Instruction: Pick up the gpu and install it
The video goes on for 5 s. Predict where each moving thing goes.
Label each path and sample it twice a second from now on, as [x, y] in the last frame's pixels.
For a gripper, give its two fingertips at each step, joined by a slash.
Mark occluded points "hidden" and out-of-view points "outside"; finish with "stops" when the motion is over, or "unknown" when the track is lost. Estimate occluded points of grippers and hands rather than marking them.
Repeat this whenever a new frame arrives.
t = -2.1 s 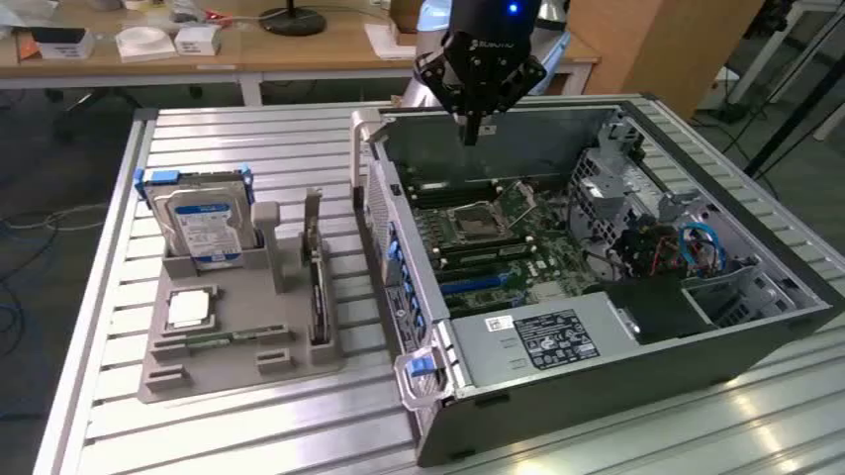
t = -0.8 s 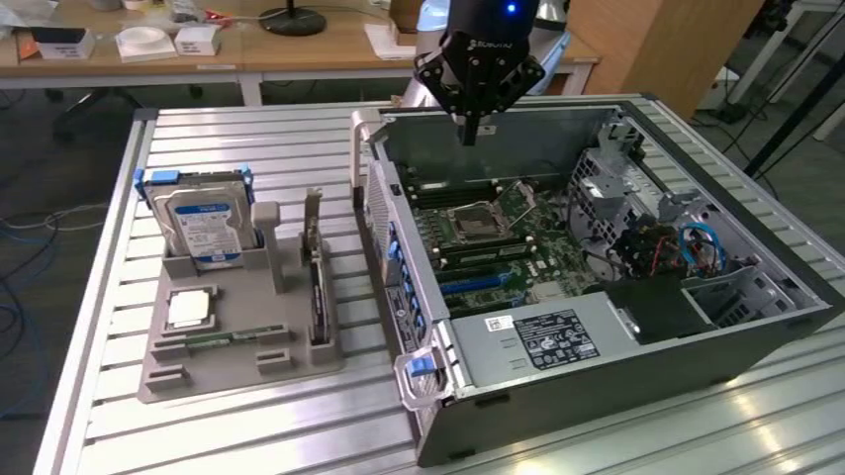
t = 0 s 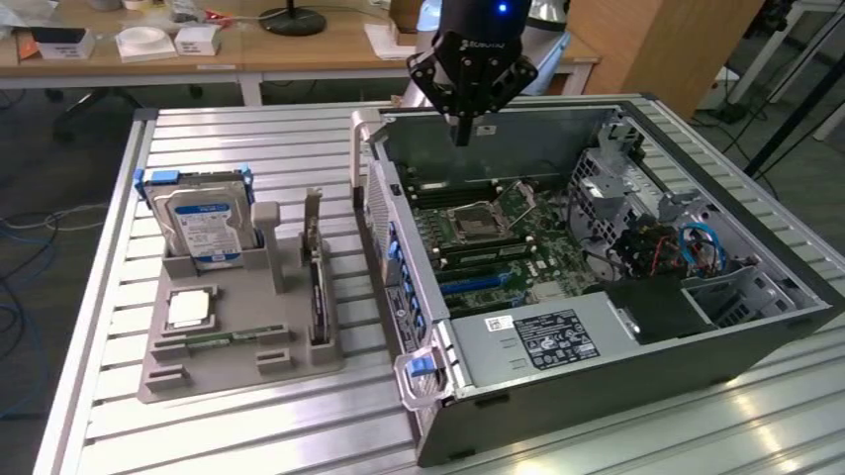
gripper: [457, 142]/[457, 142] [452, 142]/[451, 142] [444, 143]/[444, 143] [437, 144]/[436, 144] [428, 144]/[428, 144] [419, 145]/[418, 145] [409, 146]/[408, 146] [399, 147]/[398, 147] [389, 148]/[388, 148] [378, 149]/[378, 149] [367, 150]/[367, 150]

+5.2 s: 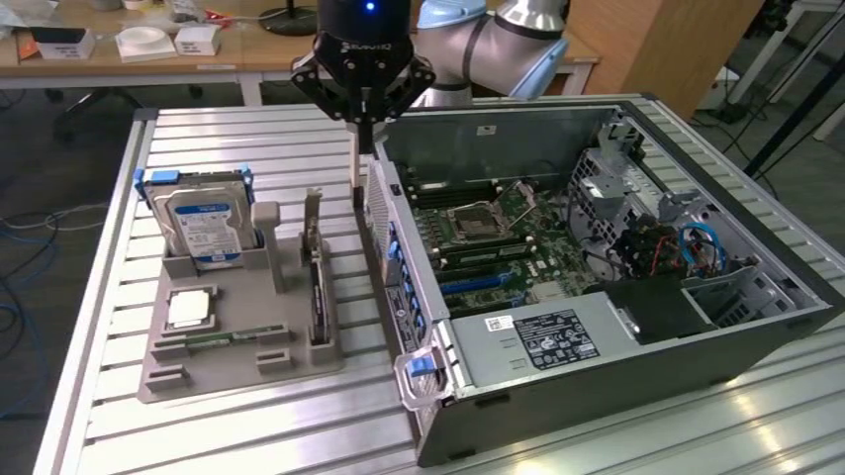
gripper: [362, 150]/[362, 150] [350, 151]/[349, 151] [337, 152]/[337, 152] [324, 154]/[323, 154] [311, 155]/[311, 155] [311, 155]/[310, 155] [311, 155]/[310, 155] [318, 155]/[303, 155] [327, 153]/[293, 155] stops

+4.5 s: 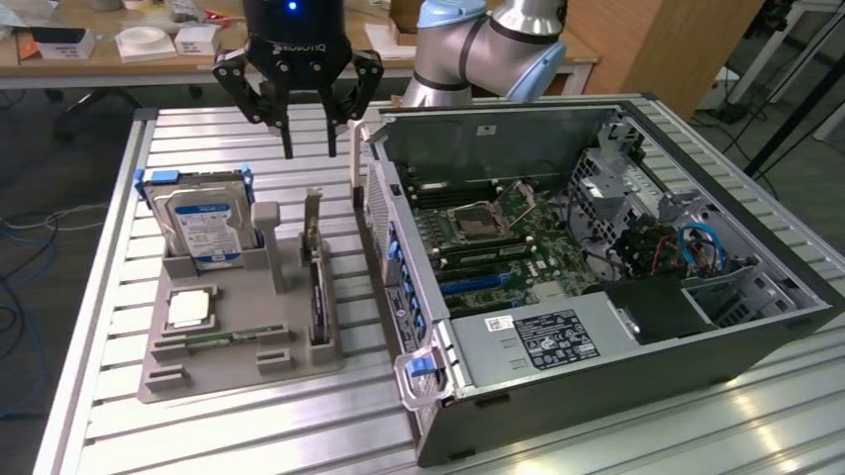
gripper: [329, 153]/[291, 155] [329, 153]/[291, 155] [329, 153]/[291, 154] [330, 154]/[291, 156] [330, 158]/[292, 159] [330, 162]/[292, 164] [330, 167]/[293, 169] [331, 172]/[293, 173] [331, 176]/[294, 178] [330, 182]/[292, 184] [328, 188]/[291, 190]

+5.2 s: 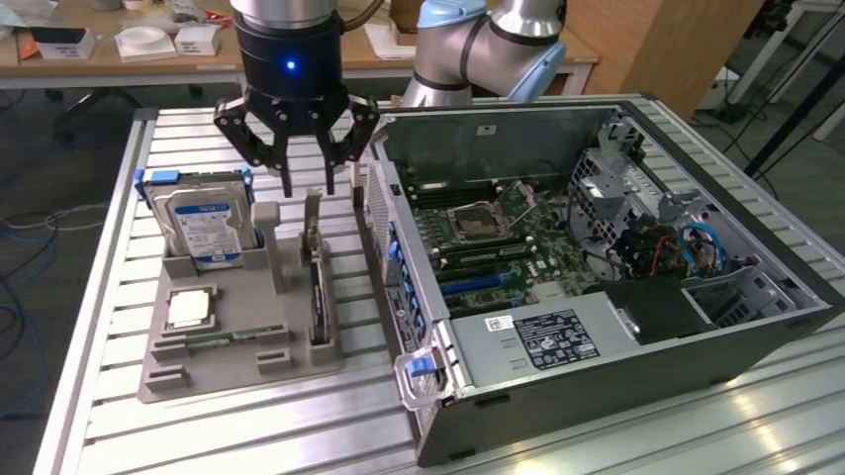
gripper: [328, 190]/[290, 192] [328, 195]/[290, 198] [328, 202]/[290, 204] [329, 209]/[291, 211] [329, 215]/[292, 218] [330, 221]/[292, 224] [330, 226]/[293, 229] [330, 227]/[293, 230] [330, 227]/[293, 230] [330, 233]/[294, 236] [331, 239]/[295, 242]

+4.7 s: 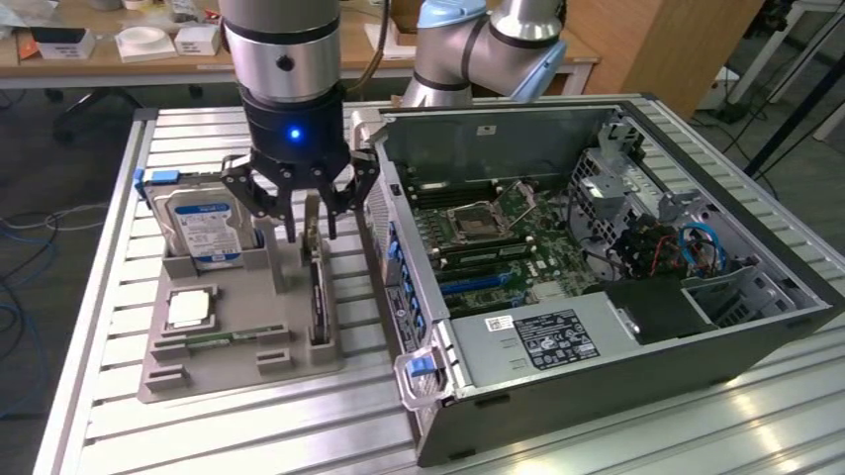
gripper: [330, 236]/[294, 238] [331, 241]/[295, 244] [331, 247]/[296, 250] [332, 253]/[297, 256] [332, 261]/[298, 264] [333, 267]/[299, 271] [333, 272]/[299, 276] [334, 277]/[300, 281] [334, 282]/[301, 285] stops

